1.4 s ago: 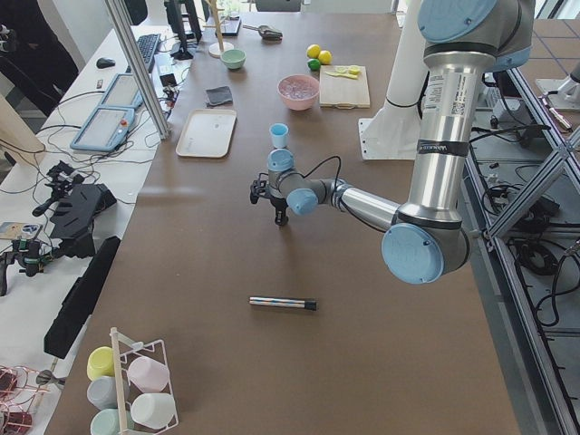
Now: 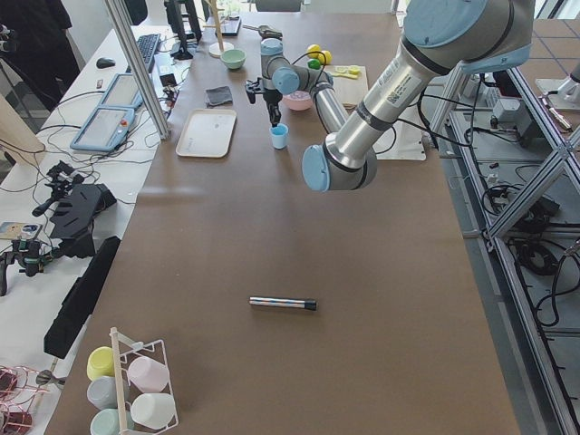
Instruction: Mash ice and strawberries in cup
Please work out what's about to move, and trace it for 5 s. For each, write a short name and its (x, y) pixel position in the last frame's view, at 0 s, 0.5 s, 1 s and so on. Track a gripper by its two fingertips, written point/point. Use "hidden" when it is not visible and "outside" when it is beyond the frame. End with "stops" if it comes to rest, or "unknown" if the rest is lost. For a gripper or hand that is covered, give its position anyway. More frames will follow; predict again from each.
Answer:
robot's left gripper: (274, 126)/(272, 122) (272, 126)/(270, 121) (274, 132)/(272, 127) (278, 135)/(272, 123) (282, 148)/(278, 134) (279, 194)/(280, 177) (266, 266)/(269, 244) (259, 309)/(264, 283) (263, 315)/(265, 288) (266, 314)/(268, 287) (269, 309)/(272, 290)

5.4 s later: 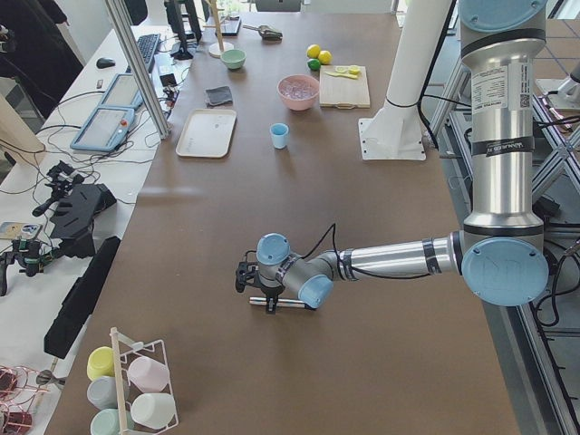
steel muddler with black tip: (283, 303) (279, 293) (267, 263) (237, 189) (229, 132) (240, 101) (253, 92) (259, 96) (265, 100) stops
robot's left gripper: (272, 310)/(274, 293) (272, 305)/(273, 298) (257, 271)/(259, 264) (225, 190)/(229, 184) (214, 126)/(218, 120) (232, 99)/(236, 94) (245, 82)/(250, 78) (251, 88)/(255, 84) (260, 98)/(264, 94) (263, 109)/(267, 105) (263, 99)/(267, 95)

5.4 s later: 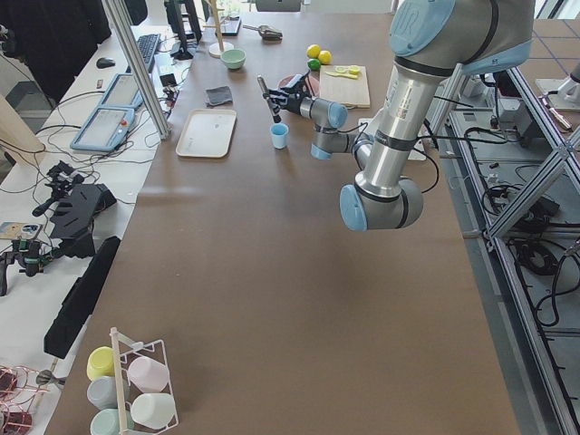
steel muddler with black tip: (269, 100) (270, 110) (271, 115) (271, 109) (267, 114) (255, 141) (245, 170) (270, 240) (288, 294) (292, 316) (292, 316)
robot's left gripper: (264, 96)/(268, 92) (265, 108)/(269, 104) (266, 114)/(270, 110) (267, 112)/(271, 108) (263, 98)/(267, 94) (254, 121)/(259, 117) (230, 167)/(234, 161) (259, 244)/(259, 236) (279, 305)/(279, 296) (284, 323)/(284, 314) (281, 321)/(281, 312)

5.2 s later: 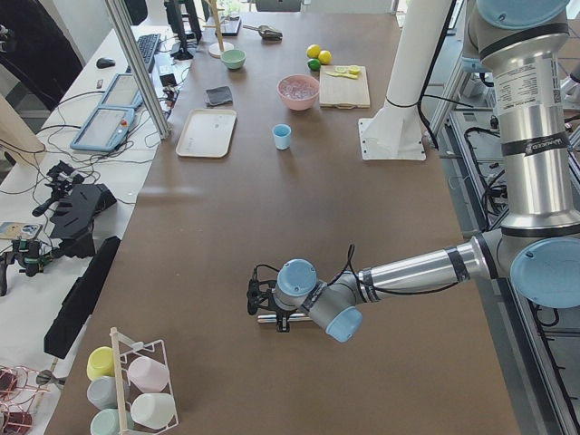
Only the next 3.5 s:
robot's left gripper: (279, 322)/(280, 304) (274, 330)/(277, 300) (252, 337)/(256, 303) (255, 333)/(258, 295) (265, 322)/(269, 284) (261, 310)/(267, 275) (250, 313)/(258, 280) (255, 321)/(262, 288)

